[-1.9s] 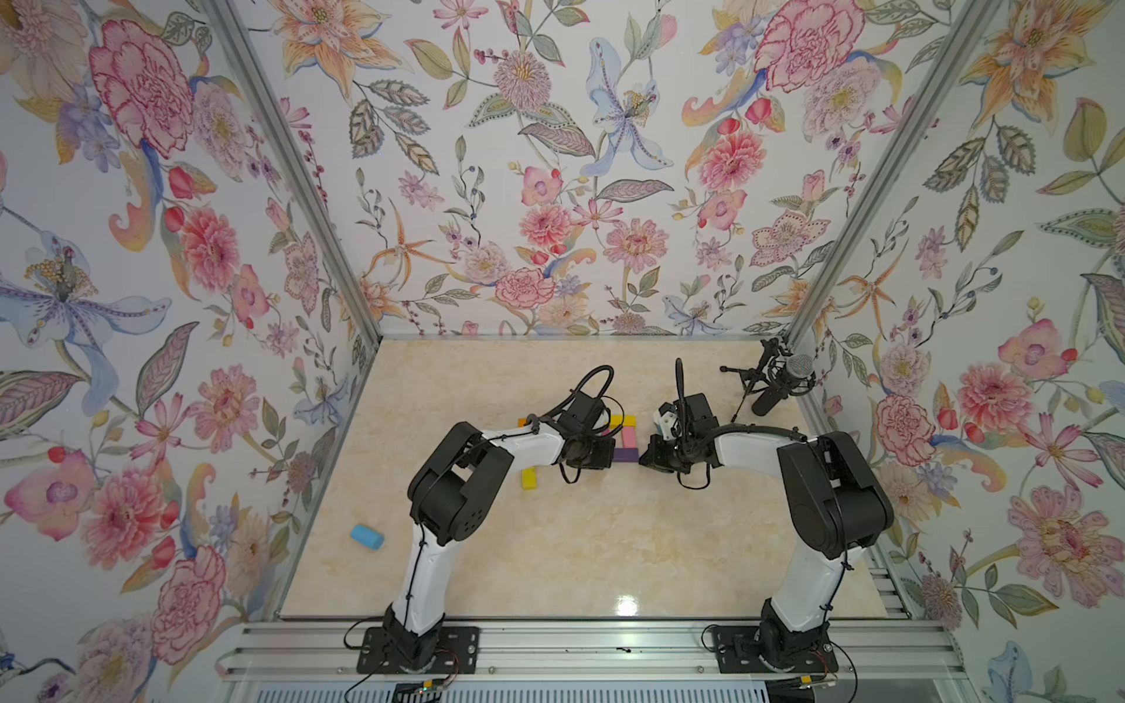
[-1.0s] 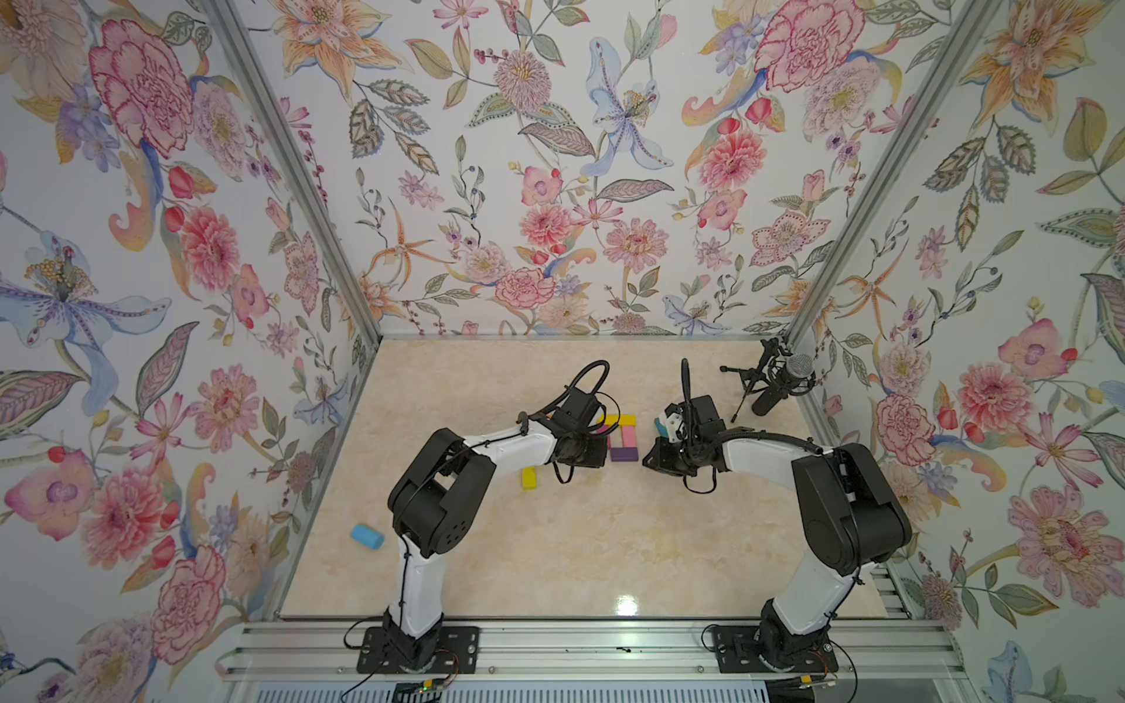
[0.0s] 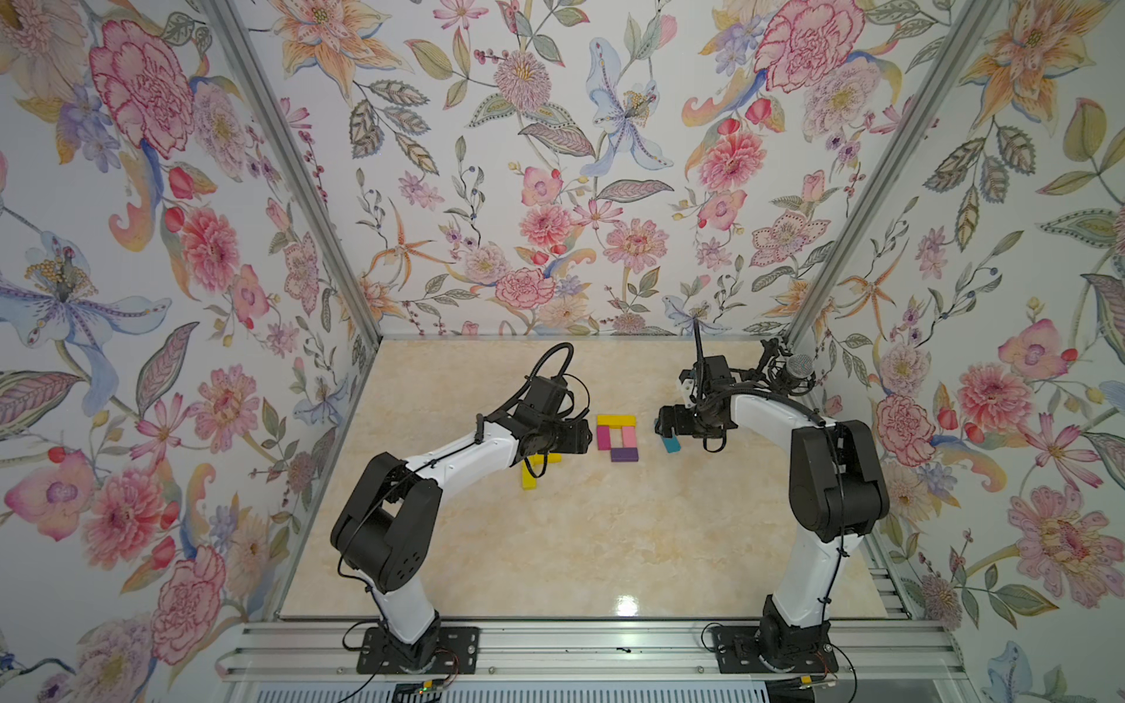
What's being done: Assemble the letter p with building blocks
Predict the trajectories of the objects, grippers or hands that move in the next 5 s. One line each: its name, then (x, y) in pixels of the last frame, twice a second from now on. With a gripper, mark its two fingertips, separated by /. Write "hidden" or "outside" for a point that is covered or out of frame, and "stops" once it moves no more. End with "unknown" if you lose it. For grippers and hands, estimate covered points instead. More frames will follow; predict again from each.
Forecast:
long teal block: (666, 434) (667, 435) (669, 435) (670, 436) (640, 429) (611, 455) (602, 477) stops
robot's left gripper: (561, 436)/(590, 437) (561, 437)/(589, 437) (562, 442)/(589, 441) (581, 444)/(600, 443) (571, 445)/(589, 444) (553, 451)/(573, 452) (544, 446)/(565, 447) (542, 453)/(563, 454) (571, 481)/(576, 481) (593, 479)/(594, 479) (594, 476)/(595, 476)
robot's right gripper: (658, 430)/(693, 430) (667, 437)/(680, 437) (661, 437)/(674, 437) (666, 439)/(675, 439) (634, 430)/(644, 430) (602, 458)/(613, 458) (599, 478)/(609, 477) (593, 475)/(615, 475) (640, 467)/(649, 468) (636, 476)/(637, 476) (622, 480)/(623, 480)

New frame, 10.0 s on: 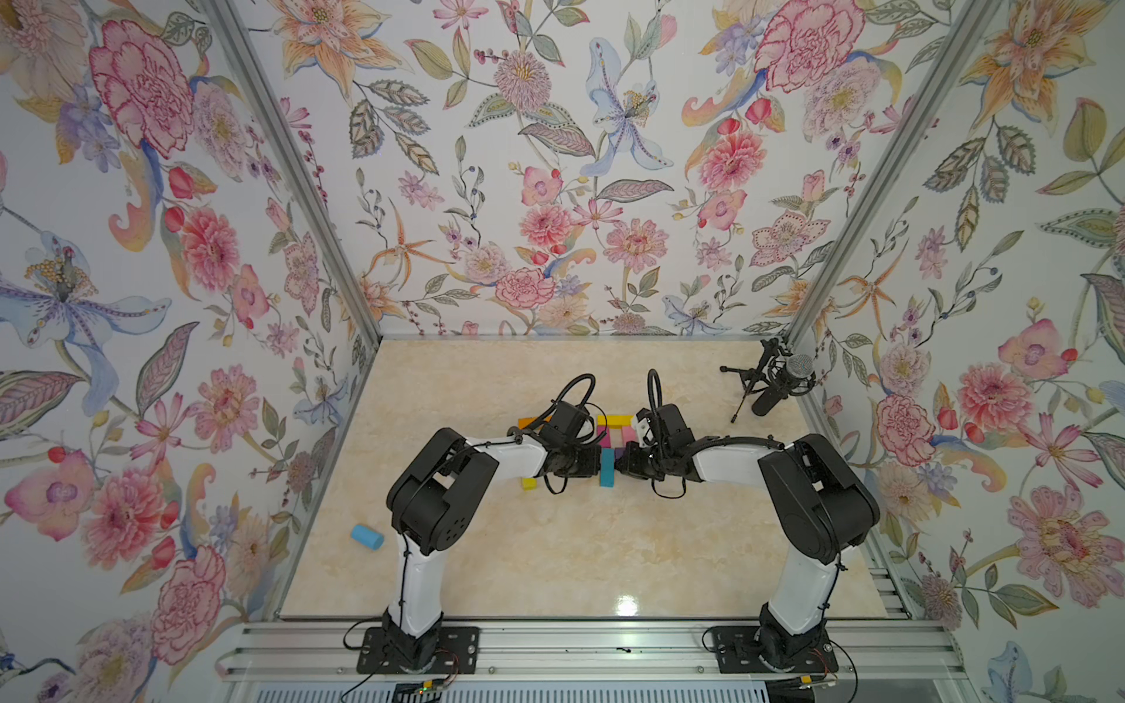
robot's right gripper: (615, 466)/(616, 467) (616, 466)/(616, 466) (615, 465)/(616, 465) (615, 465)/(616, 465) (615, 465)/(616, 465) (617, 469)/(618, 469) (617, 468)/(618, 469) (616, 467)/(617, 468) (629, 468)/(630, 468) (653, 459)/(654, 459) (649, 460)/(650, 460)

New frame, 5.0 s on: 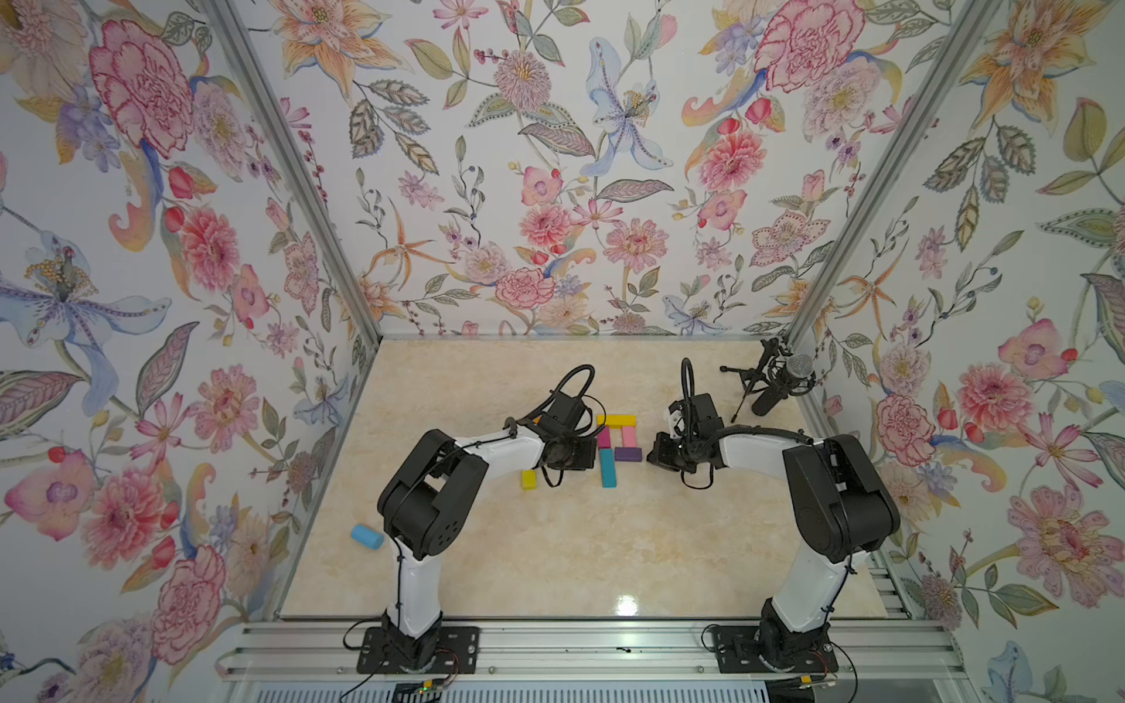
robot's right gripper: (649, 459)/(650, 459) (642, 455)/(643, 455) (641, 454)/(642, 454) (640, 454)/(640, 454) (647, 465)/(648, 465) (631, 477)/(632, 477) (621, 475)/(622, 476) stops

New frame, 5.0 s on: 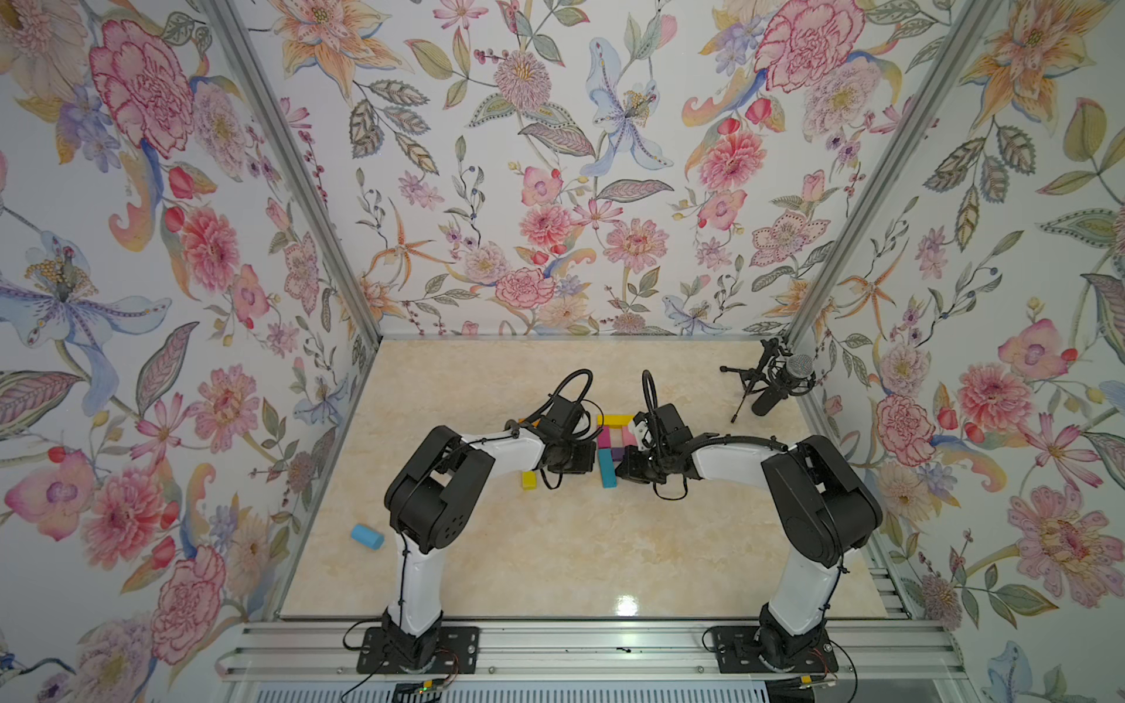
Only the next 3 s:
robot's left gripper: (592, 465)/(592, 465) (592, 465)/(592, 465) (592, 465)/(592, 465) (590, 465)/(591, 465) (575, 411)/(597, 413) (461, 358)/(510, 355) (361, 423)/(407, 406)
robot's right gripper: (616, 473)/(617, 473) (616, 473)/(617, 473) (615, 474)/(616, 474) (616, 475)/(617, 475) (630, 451)/(648, 452) (697, 408)/(740, 416) (748, 442)/(796, 460)

